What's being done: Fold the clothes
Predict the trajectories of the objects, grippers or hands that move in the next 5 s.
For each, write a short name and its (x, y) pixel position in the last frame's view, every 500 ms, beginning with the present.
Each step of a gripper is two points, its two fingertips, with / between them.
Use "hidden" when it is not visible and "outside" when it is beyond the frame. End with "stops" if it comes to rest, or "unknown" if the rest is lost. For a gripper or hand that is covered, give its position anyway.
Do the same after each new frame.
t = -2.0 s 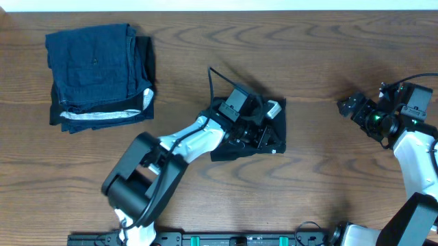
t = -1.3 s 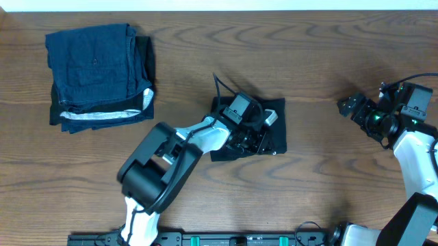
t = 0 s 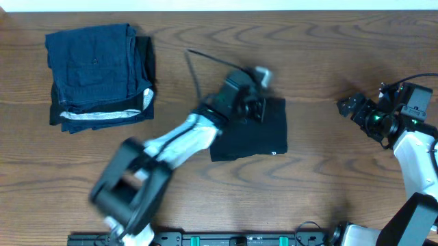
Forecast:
folded black garment: (248, 128) (248, 128) (249, 129) (252, 134) (264, 141) stops
robot's left gripper: (275, 96)/(275, 97) (230, 90)/(231, 90) (216, 101)/(217, 101) (210, 127)/(211, 127) (228, 155)/(230, 154) (223, 163)/(226, 163) (214, 127)/(243, 137) (226, 103)/(256, 120) (232, 116)/(259, 131) (232, 120)/(258, 135) (234, 115)/(262, 129)

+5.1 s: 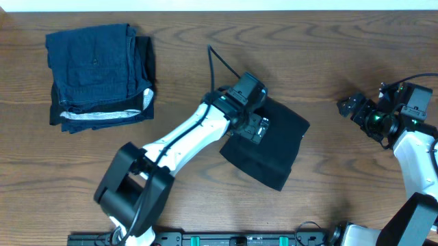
folded black garment: (267, 142) (267, 142) (267, 142) (260, 136) (240, 113) (196, 79) (145, 50) (108, 53) (93, 57) (89, 59) (89, 59)
robot's left gripper: (235, 119)/(263, 133) (234, 128)/(260, 142) (240, 132)/(255, 140) (247, 134)/(248, 135) (236, 104)/(237, 105) (188, 76)/(189, 77) (132, 46)/(133, 47) (91, 44)/(93, 44) (62, 65)/(70, 63) (31, 56)/(61, 44) (62, 44)/(63, 43)

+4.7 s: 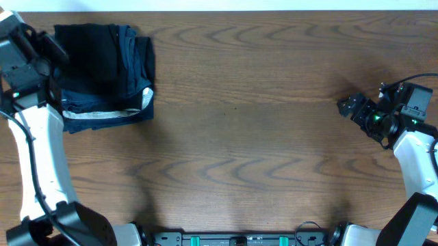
robot's left gripper: (33, 44)/(45, 36) (70, 56)/(71, 55) (68, 67)/(69, 67) (74, 37)/(75, 37) (121, 63)/(121, 62) (125, 47)/(125, 47) (76, 29)/(76, 28) (57, 94)/(69, 80) (48, 104)/(72, 77) stops

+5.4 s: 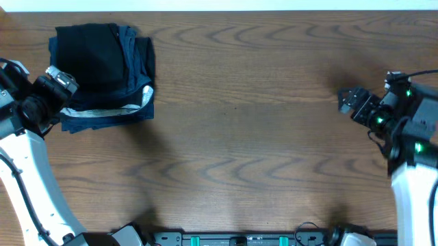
robot's left gripper: (48, 104)/(72, 77) (48, 104)/(72, 77) (48, 104)/(72, 77) (48, 104)/(72, 77) (48, 104)/(72, 77) (48, 104)/(72, 77) (48, 104)/(72, 77) (48, 104)/(72, 77) (48, 104)/(72, 77) (48, 104)/(72, 77) (66, 90)/(99, 70)
robot's right gripper: (338, 88)/(366, 100) (318, 135)/(354, 118) (314, 154)/(349, 140) (316, 133)/(350, 128) (313, 136)/(351, 131) (317, 138)/(357, 134) (323, 137)/(362, 136) stops

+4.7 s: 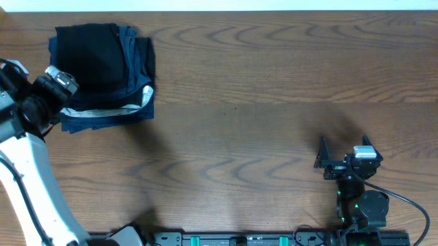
robot's left gripper: (47, 103)/(72, 76) (74, 93)/(112, 78) (68, 131)/(117, 129) (108, 155)/(146, 154) (136, 193)/(167, 188) (138, 195)/(170, 192) (117, 132)/(152, 137) (128, 135)/(160, 134) (120, 139)/(156, 137) stops

